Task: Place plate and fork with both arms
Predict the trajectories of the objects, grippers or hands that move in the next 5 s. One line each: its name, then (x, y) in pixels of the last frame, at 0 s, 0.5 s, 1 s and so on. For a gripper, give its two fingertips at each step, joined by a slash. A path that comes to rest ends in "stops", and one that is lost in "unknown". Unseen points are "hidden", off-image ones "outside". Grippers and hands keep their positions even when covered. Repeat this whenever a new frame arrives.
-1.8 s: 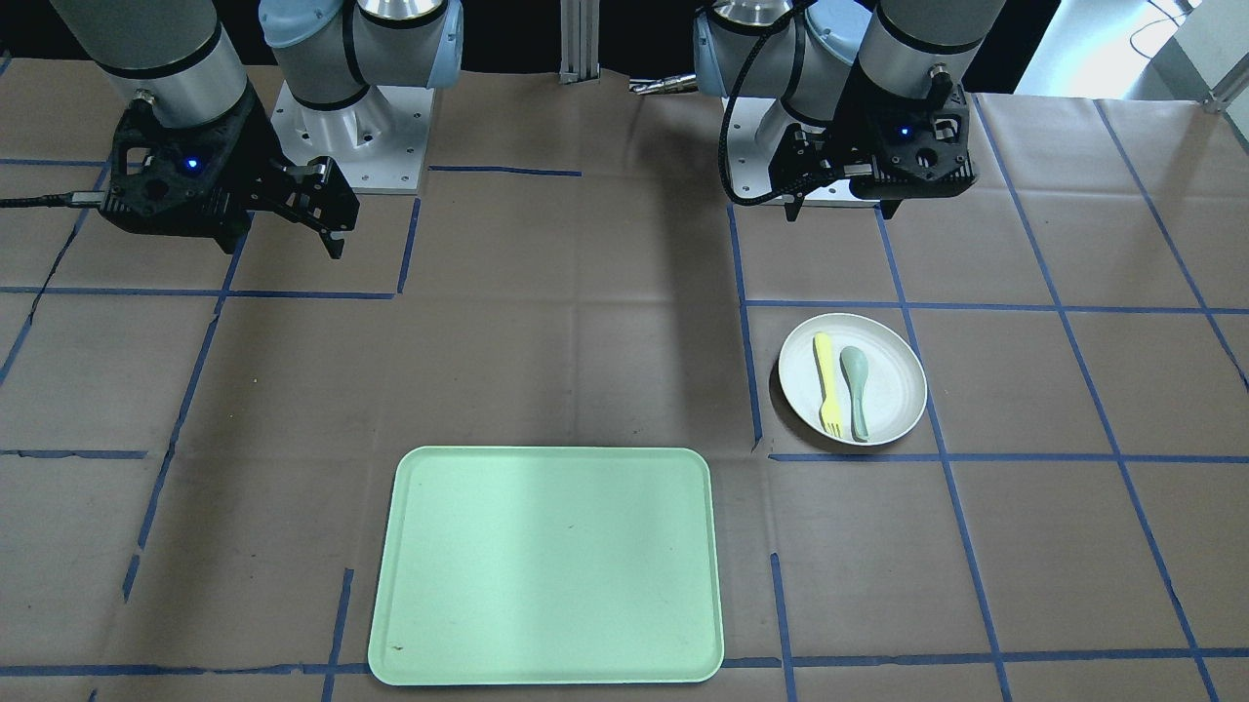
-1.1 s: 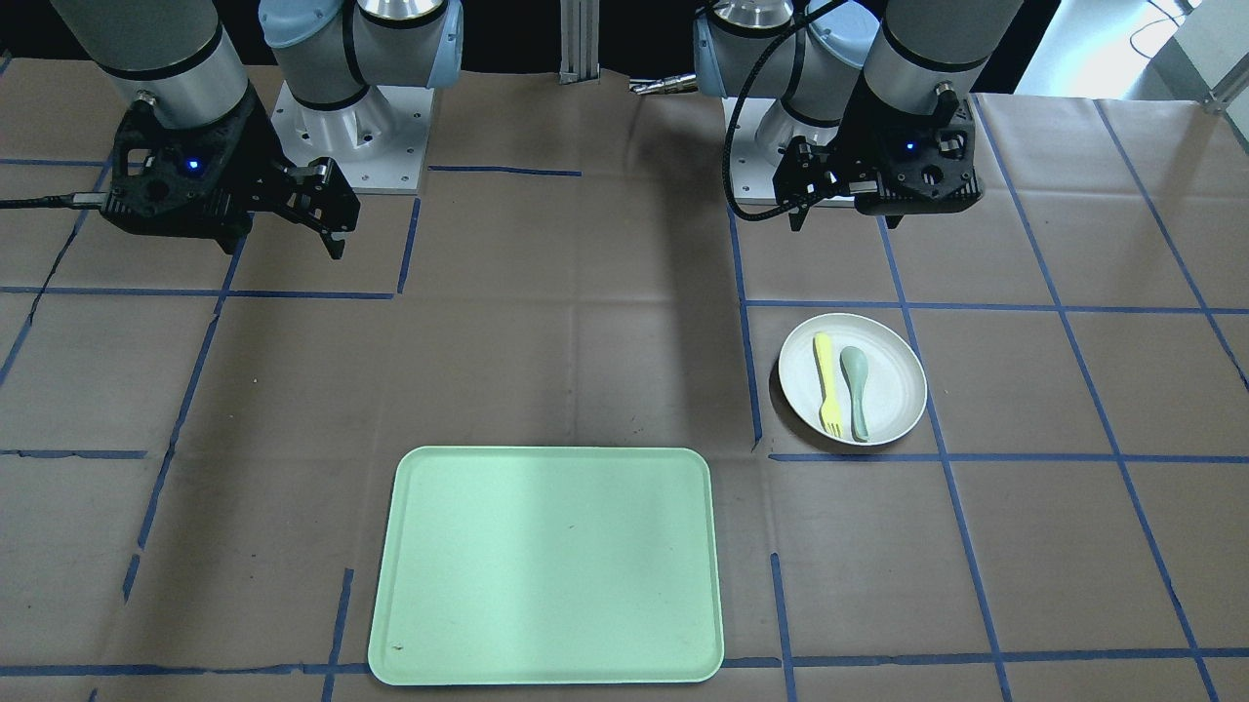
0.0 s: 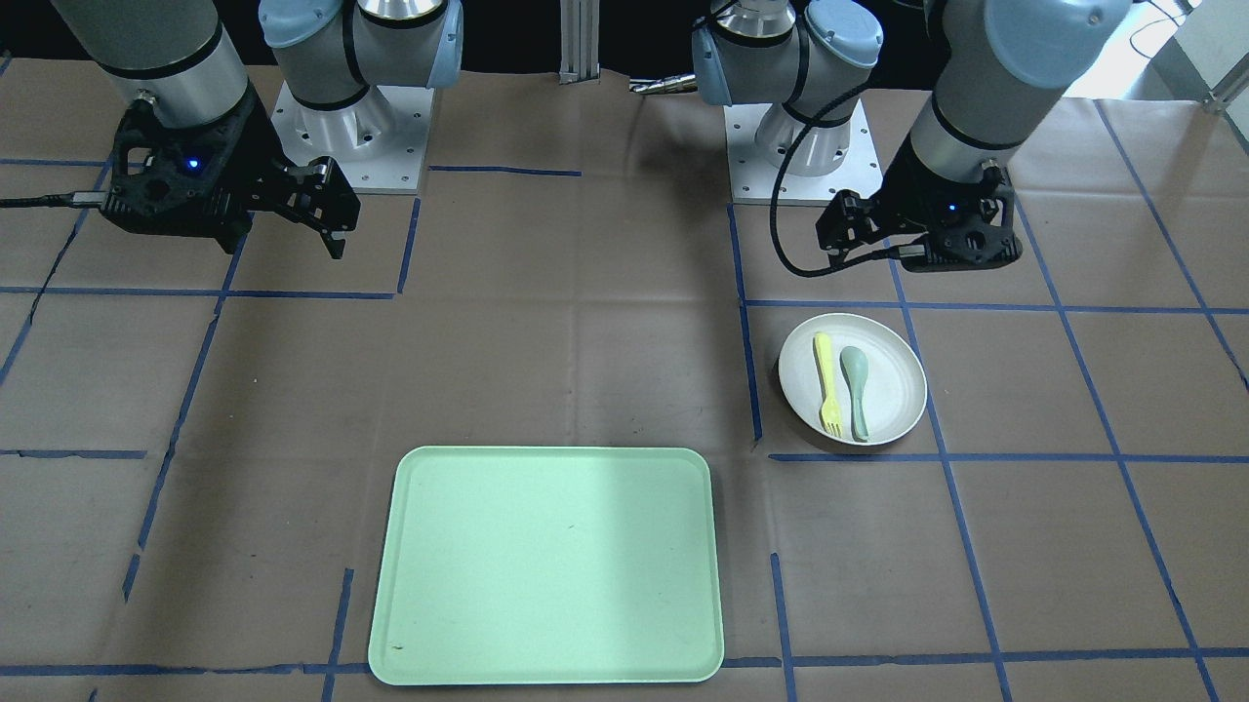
white round plate: (853, 378) (853, 378) (853, 378) (853, 378) (853, 378) (853, 378) (853, 378) (848, 383) (843, 388) (823, 395) (768, 404)
yellow plastic fork: (827, 384) (827, 384) (827, 384) (827, 384) (827, 384) (827, 384) (827, 384) (823, 391) (819, 399) (799, 406) (744, 414)
grey-green spoon: (857, 388) (857, 388) (857, 388) (857, 388) (857, 388) (857, 388) (857, 388) (852, 392) (848, 397) (829, 402) (774, 412)
robot's left gripper: (913, 257)/(831, 260) (955, 319)/(882, 315) (958, 351)/(895, 344) (951, 373)/(896, 365) (942, 387)/(890, 380) (929, 391)/(896, 386) (921, 390)/(904, 388) (914, 389)/(910, 388) (914, 390)/(912, 390) (898, 389)/(896, 388) (843, 401)/(840, 400)

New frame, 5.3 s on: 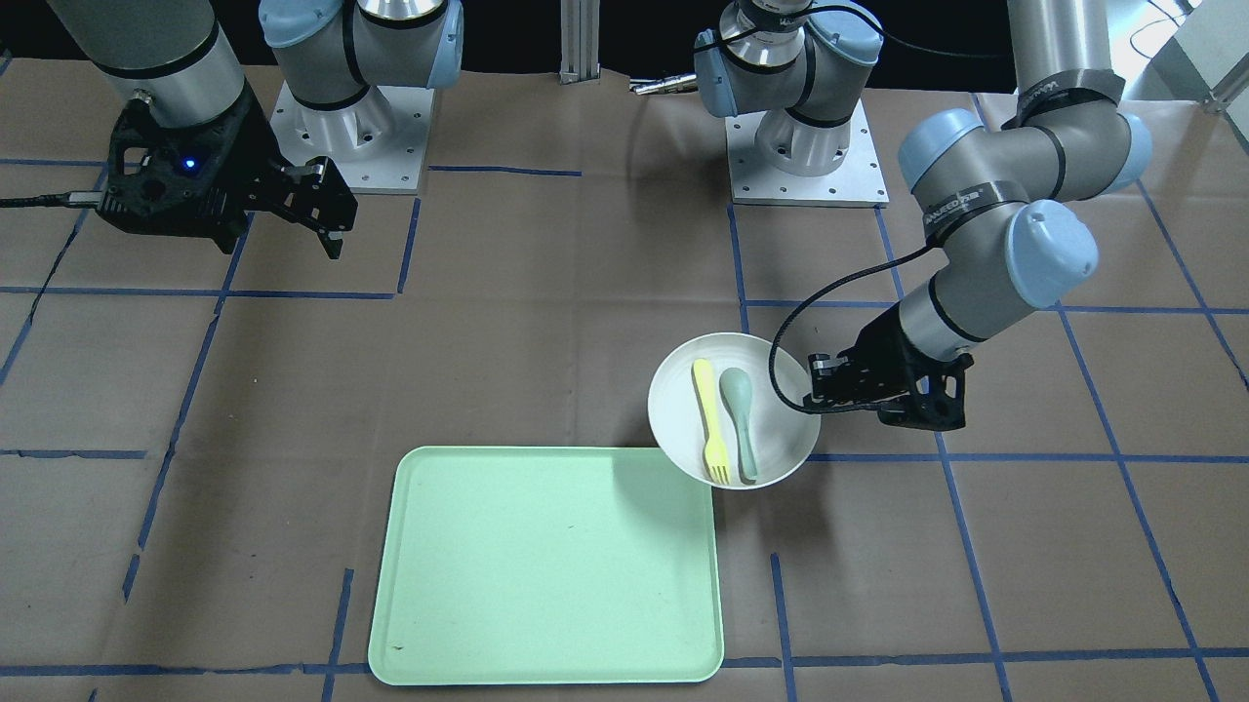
white round plate: (734, 409) (658, 462) (583, 515) (567, 538) (564, 554) (561, 571) stops
yellow plastic fork: (710, 419) (637, 473) (563, 527) (547, 549) (543, 564) (539, 579) stops
grey-green spoon: (740, 417) (666, 470) (593, 523) (577, 545) (574, 561) (570, 576) stops
robot's left gripper: (786, 416)/(783, 416) (696, 475)/(693, 475) (656, 514)/(653, 513) (645, 538)/(642, 538) (643, 559)/(640, 559) (648, 562)/(638, 561) (685, 517)/(630, 513) (764, 375)/(685, 372) (821, 225)/(737, 220) (833, 188)/(749, 178) (828, 198)/(745, 180)
robot's right gripper: (336, 252)/(239, 247) (336, 252)/(239, 247) (336, 253)/(239, 247) (336, 253)/(239, 248) (336, 253)/(239, 248) (336, 253)/(239, 248) (338, 254)/(241, 249) (338, 260)/(240, 255) (376, 324)/(275, 319) (493, 410)/(394, 406) (541, 480)/(449, 477)

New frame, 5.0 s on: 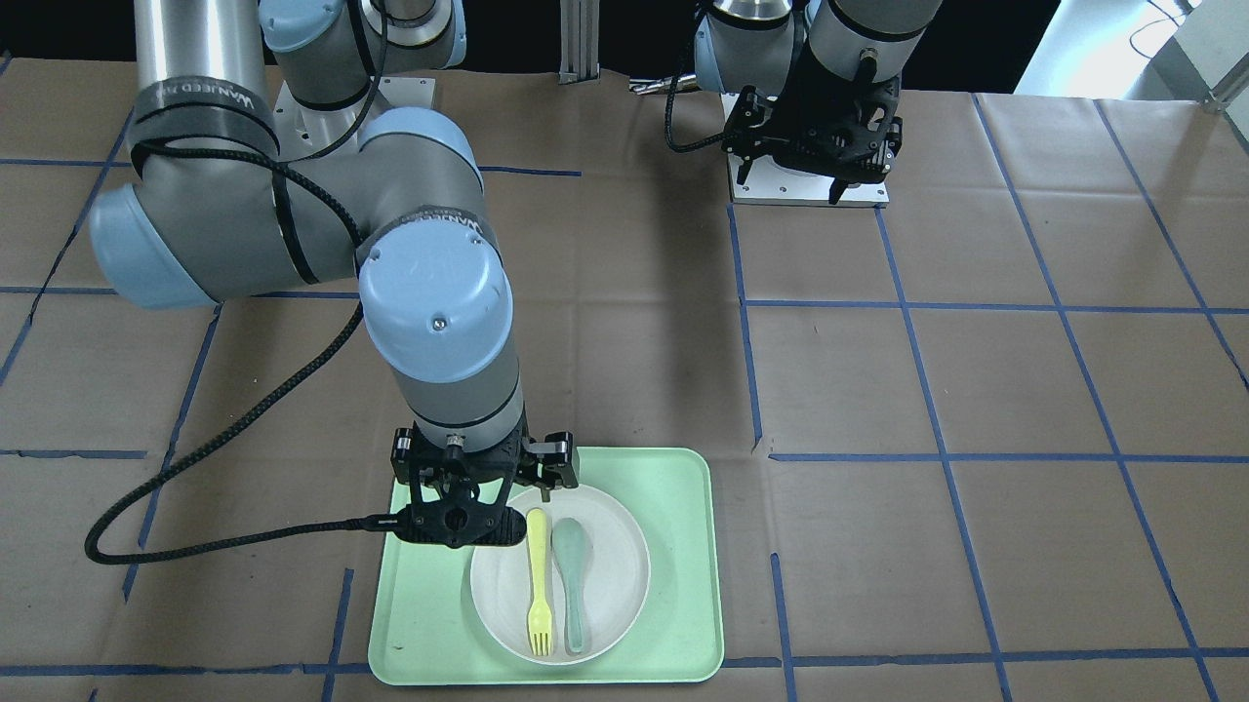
yellow plastic fork: (539, 581) (539, 581) (539, 581) (539, 581) (539, 581) (539, 581) (538, 581) (537, 582) (531, 580) (506, 572) (461, 566)
robot's left gripper: (828, 199)/(745, 180) (829, 199)/(746, 181) (831, 206)/(748, 189) (862, 214)/(779, 201) (869, 226)/(784, 214) (840, 224)/(756, 208) (830, 226)/(746, 209) stops
robot's right gripper: (542, 486)/(450, 482) (545, 532)/(471, 530) (537, 553)/(495, 551) (546, 562)/(510, 562) (550, 567)/(515, 567) (558, 569)/(524, 569) (549, 571)/(523, 571) (543, 572)/(529, 572) (546, 572)/(532, 572) (515, 554)/(500, 553) (445, 547)/(430, 545)

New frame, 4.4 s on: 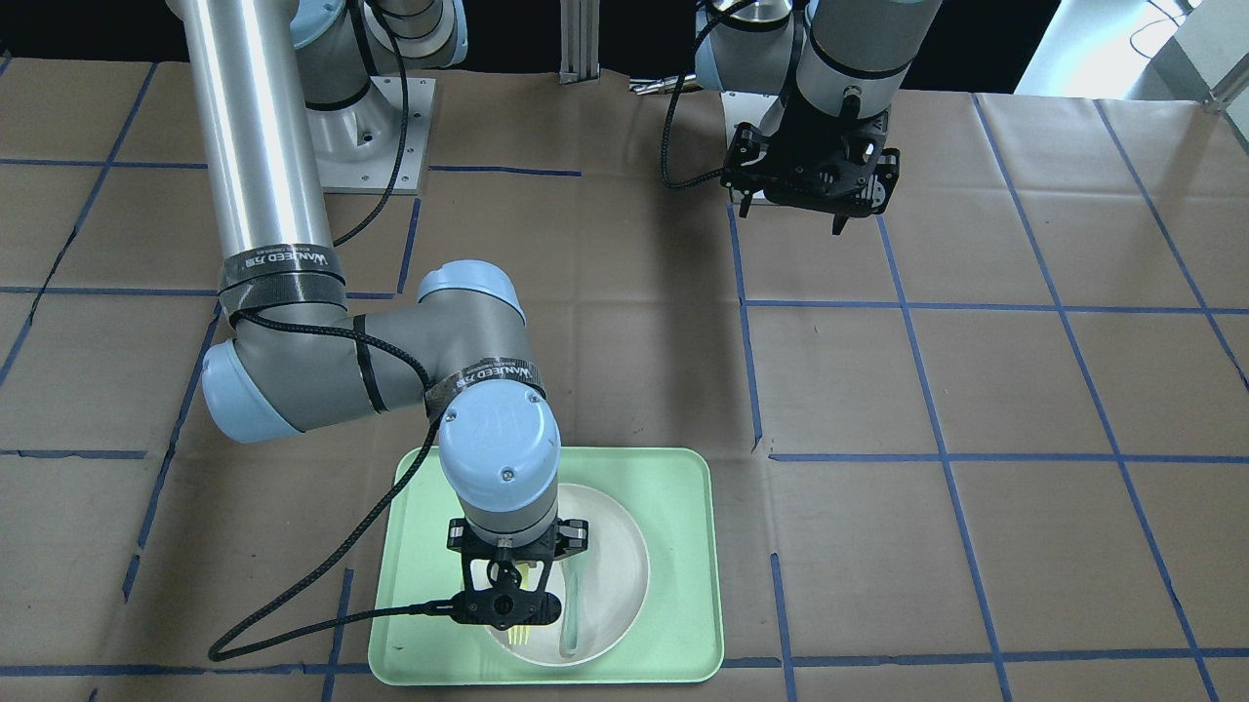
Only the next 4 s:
yellow plastic fork: (519, 573) (474, 568) (429, 563) stops
robot's right gripper: (531, 557)/(517, 556) (462, 550)/(448, 548) (431, 548)/(416, 547) (433, 550)/(419, 548) (442, 553)/(385, 548) (422, 494)/(333, 491) (346, 336)/(248, 334) (343, 239)/(246, 235) (337, 234)/(238, 230)

